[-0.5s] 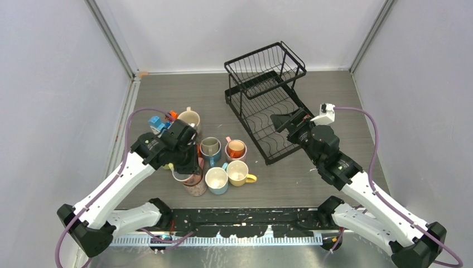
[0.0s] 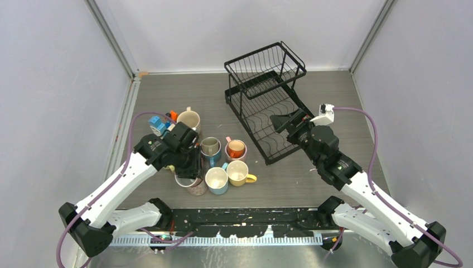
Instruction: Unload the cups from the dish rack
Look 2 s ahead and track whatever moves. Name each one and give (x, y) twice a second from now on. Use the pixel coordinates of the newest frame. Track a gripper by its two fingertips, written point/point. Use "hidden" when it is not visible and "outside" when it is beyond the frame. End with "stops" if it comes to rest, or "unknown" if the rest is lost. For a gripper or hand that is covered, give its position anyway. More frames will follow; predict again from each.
robot's left gripper: (196, 177)/(202, 176) (192, 176)/(204, 175) (189, 173)/(205, 171) (190, 159)/(212, 157) (203, 128)/(225, 127)
robot's right gripper: (272, 116)/(286, 125) (271, 117)/(286, 125) (271, 117)/(285, 126) (273, 116)/(288, 125) (281, 106)/(296, 115)

